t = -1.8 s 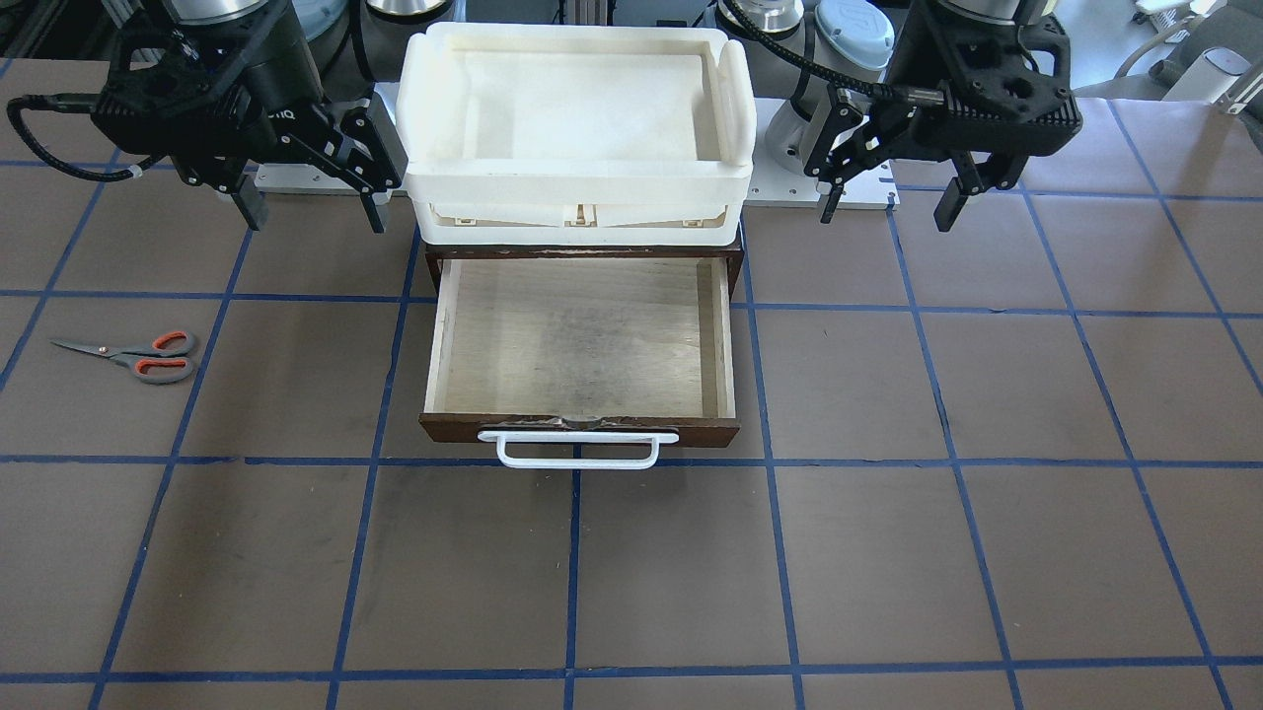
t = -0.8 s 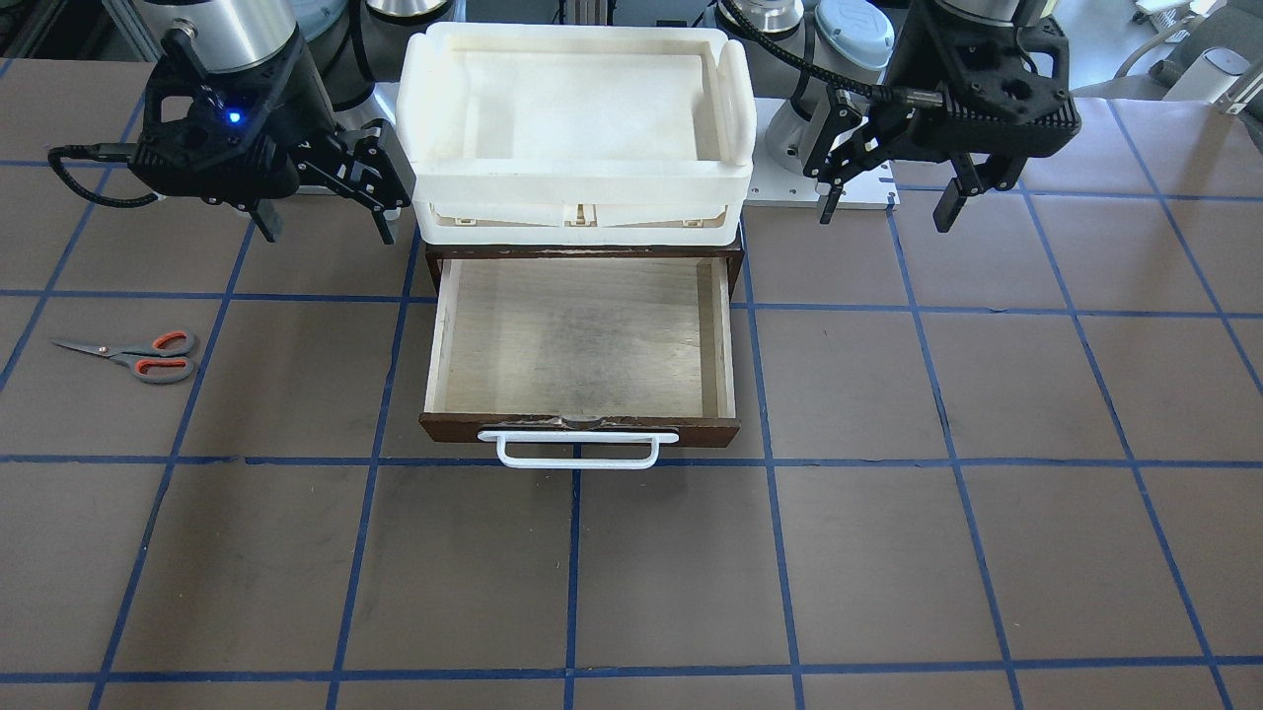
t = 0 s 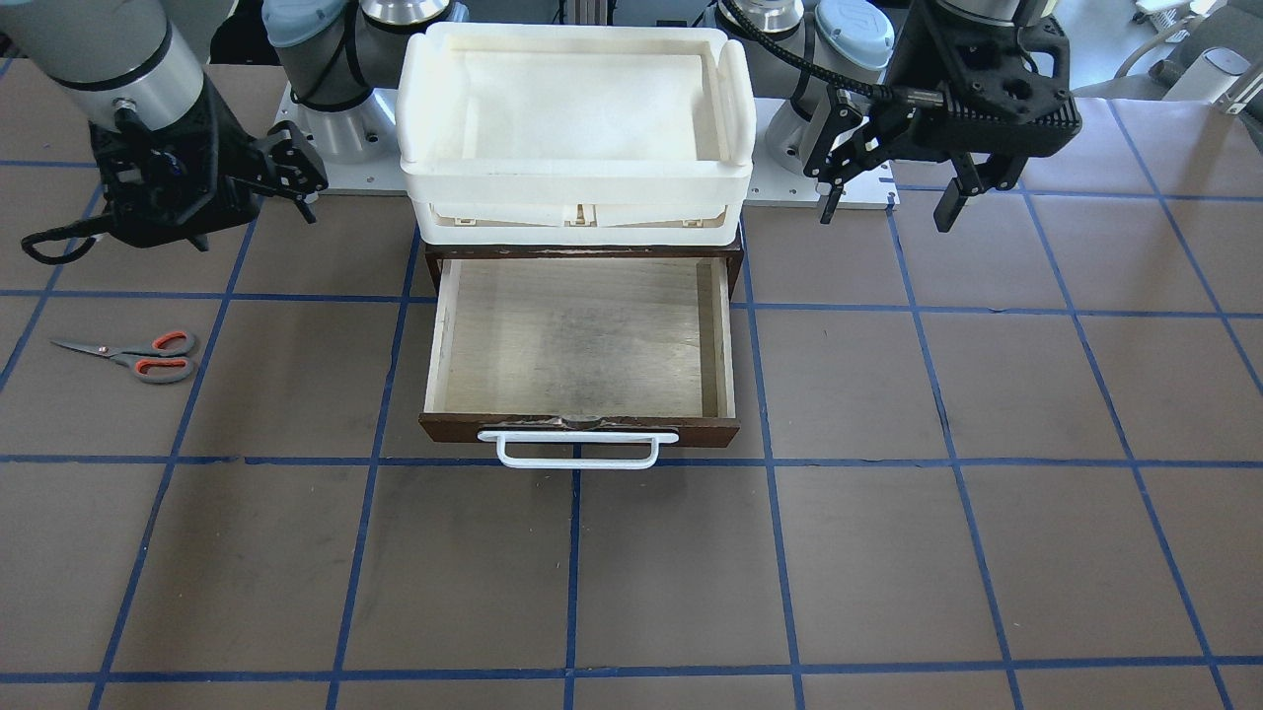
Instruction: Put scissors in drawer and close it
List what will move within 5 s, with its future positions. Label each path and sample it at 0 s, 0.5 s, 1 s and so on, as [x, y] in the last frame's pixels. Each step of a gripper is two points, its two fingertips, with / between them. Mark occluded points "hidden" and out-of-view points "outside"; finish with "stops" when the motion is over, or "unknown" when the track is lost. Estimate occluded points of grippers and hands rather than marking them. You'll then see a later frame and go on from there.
scissors with orange-grey handles: [136, 355] [136, 355] [136, 355] [136, 355] [136, 355] [136, 355] [136, 355] [136, 355] [131, 355] [114, 354] [101, 351]
left gripper: [203, 248]/[312, 221] [160, 280]/[223, 260] [116, 312]/[135, 299] [72, 344]/[46, 338] [88, 366]/[78, 348] [98, 369]/[93, 349] [107, 370]/[104, 349] [114, 369]/[112, 350] [111, 364]/[109, 352] [93, 361]/[92, 350] [78, 358]/[79, 347]

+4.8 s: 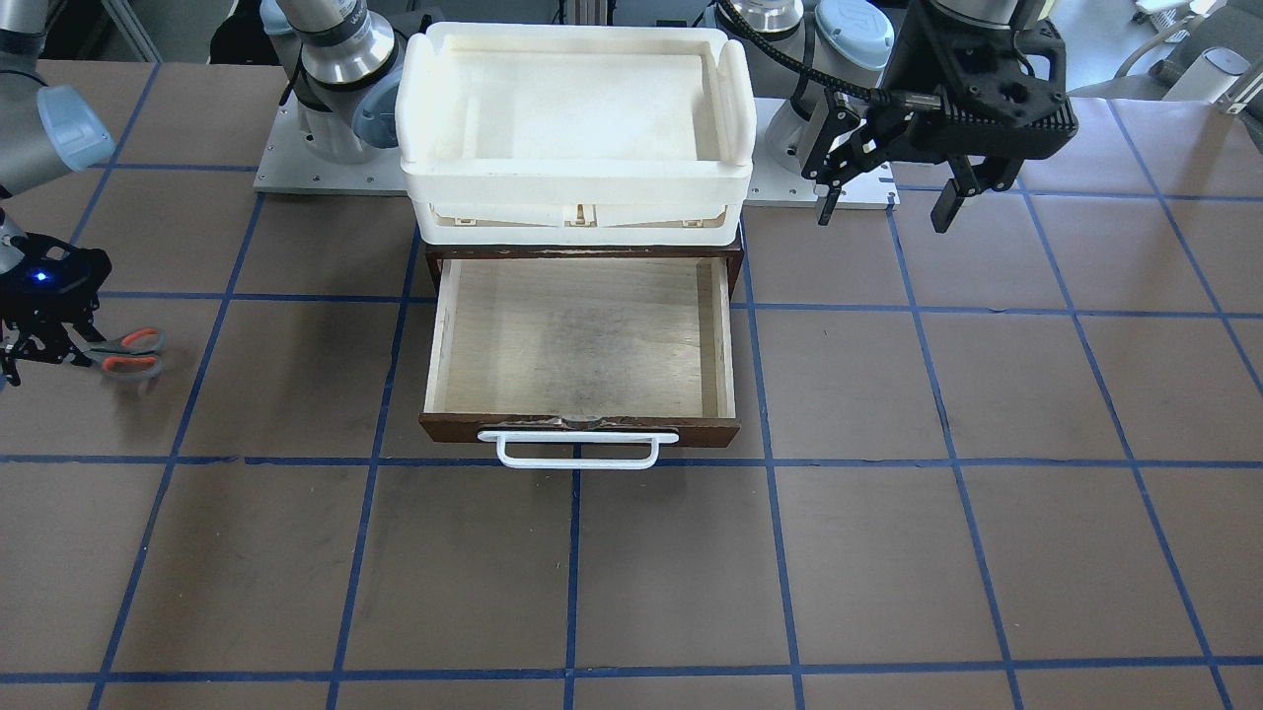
scissors with orange-grey handles: [103, 353] [98, 348] [93, 343] [129, 338] [295, 335] [457, 331] [545, 330] [585, 337] [602, 348] [606, 352] [606, 363]
left gripper: [81, 359]/[81, 349] [74, 355]/[75, 343] [67, 352]/[70, 338] [101, 348]/[105, 333] [265, 346]/[269, 330] [426, 343]/[430, 327] [515, 339]/[516, 323] [560, 346]/[560, 330] [582, 359]/[582, 344] [588, 364]/[588, 348] [587, 376]/[587, 358]

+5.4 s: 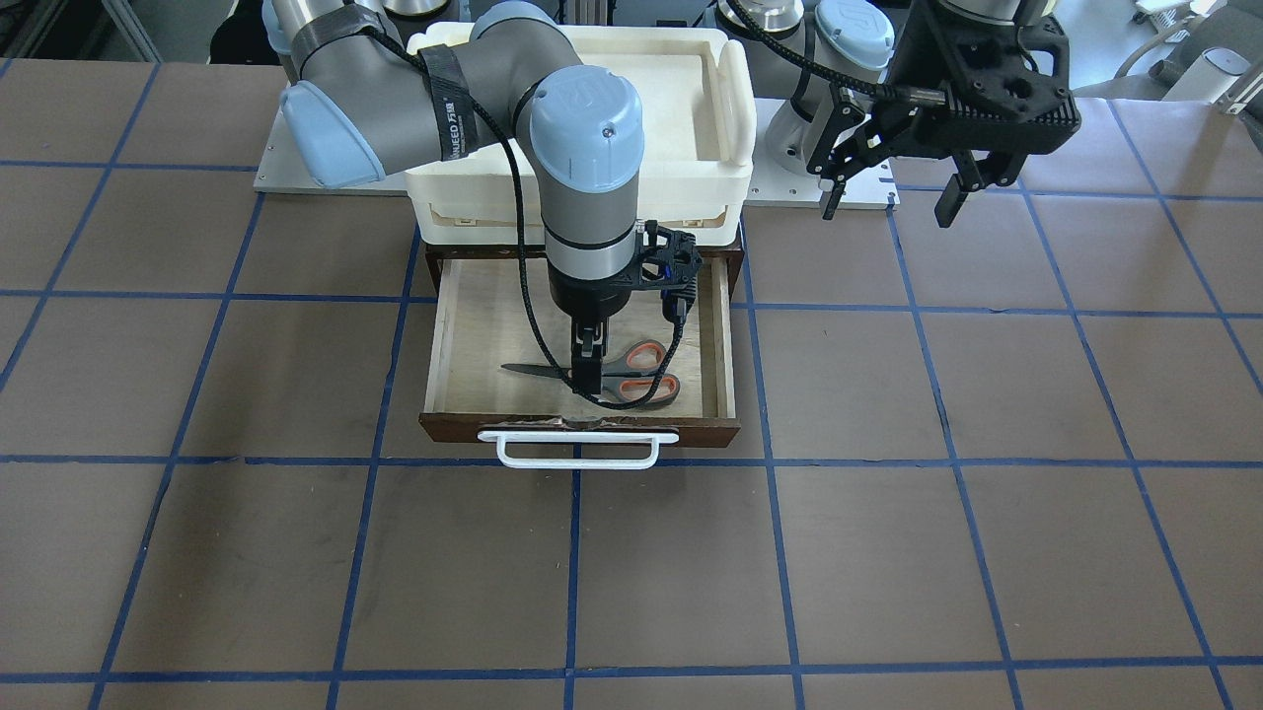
left gripper: [586, 389]/[586, 369] [497, 347]/[537, 324] [407, 305]/[487, 279] [337, 272]/[448, 244] [326, 264]/[441, 244] [314, 256]/[434, 243] [282, 246]/[400, 241] [247, 236]/[363, 238] stops
right gripper: [827, 219]/[943, 227] [819, 258]/[938, 265] [811, 296]/[932, 304] [795, 350]/[912, 358] [754, 449]/[848, 457] [712, 549]/[785, 557] [679, 565]/[740, 571] [651, 554]/[707, 558] [654, 532]/[709, 536] [656, 513]/[711, 517] [657, 496]/[712, 500]

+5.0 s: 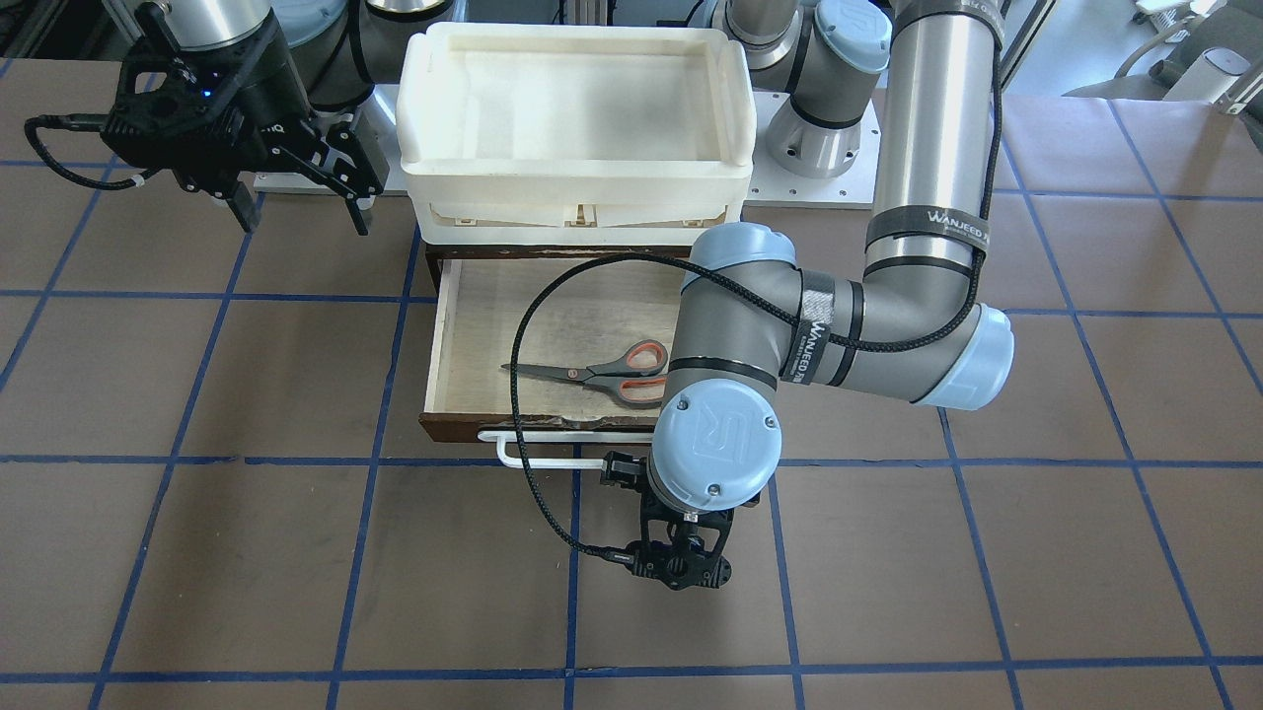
scissors with orange-grey handles: [606, 375] [606, 364] [608, 347] [611, 330] [613, 312] [613, 310] [612, 310] [612, 310] [612, 310] [612, 304] [612, 294]
wooden drawer with white handle: [580, 355] [582, 346] [584, 332] [587, 318] [590, 304] [589, 302] [588, 302] [588, 302] [588, 302] [587, 298] [586, 289]
right gripper: [657, 497]/[712, 501] [657, 479]/[712, 483] [661, 454]/[717, 458] [666, 429]/[721, 432] [670, 404]/[726, 406] [665, 417]/[720, 421] [658, 437]/[713, 442] [610, 429]/[664, 437] [592, 416]/[646, 424] [588, 400]/[641, 408] [593, 381]/[646, 389]

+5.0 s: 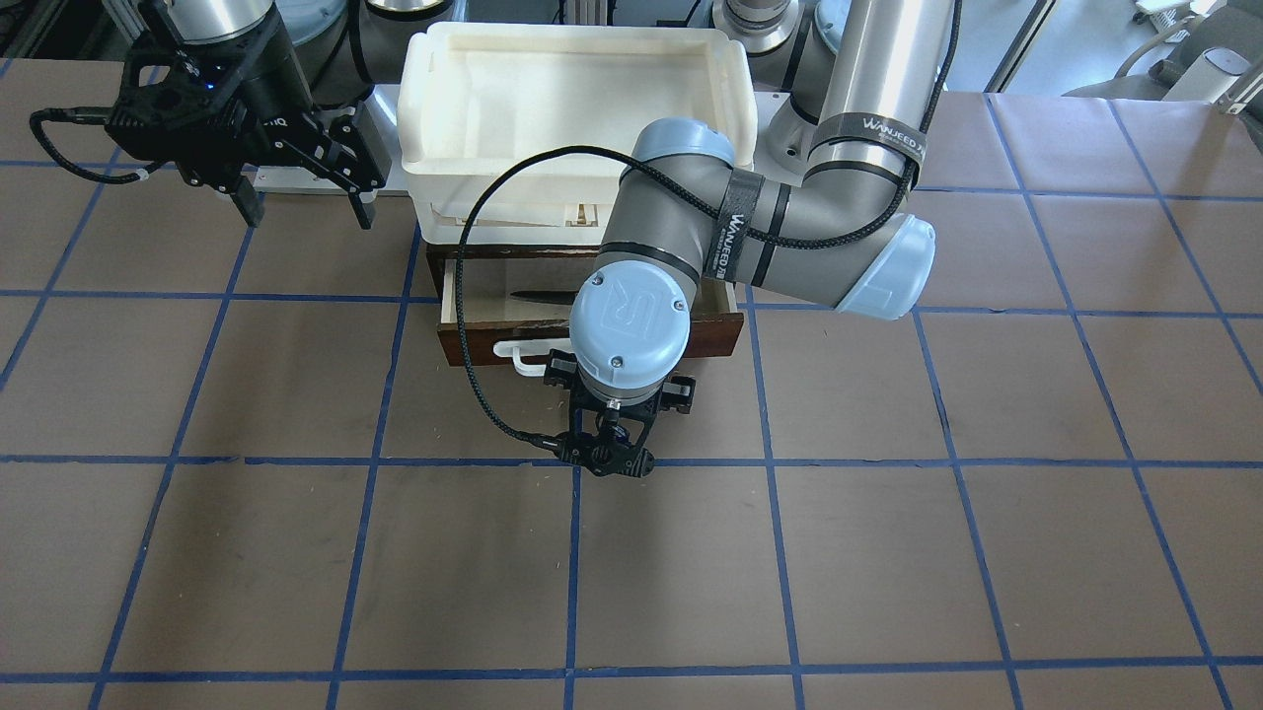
wooden drawer with white handle: [586, 290] [585, 281] [584, 272] stops
right gripper: [592, 383]/[645, 391] [598, 365]/[650, 372] [604, 348]/[655, 354] [604, 338]/[655, 343] [604, 328]/[655, 332] [604, 318]/[655, 322] [610, 321]/[661, 324] [690, 336]/[746, 338] [765, 324]/[835, 325] [805, 287]/[895, 287] [845, 250]/[955, 248]

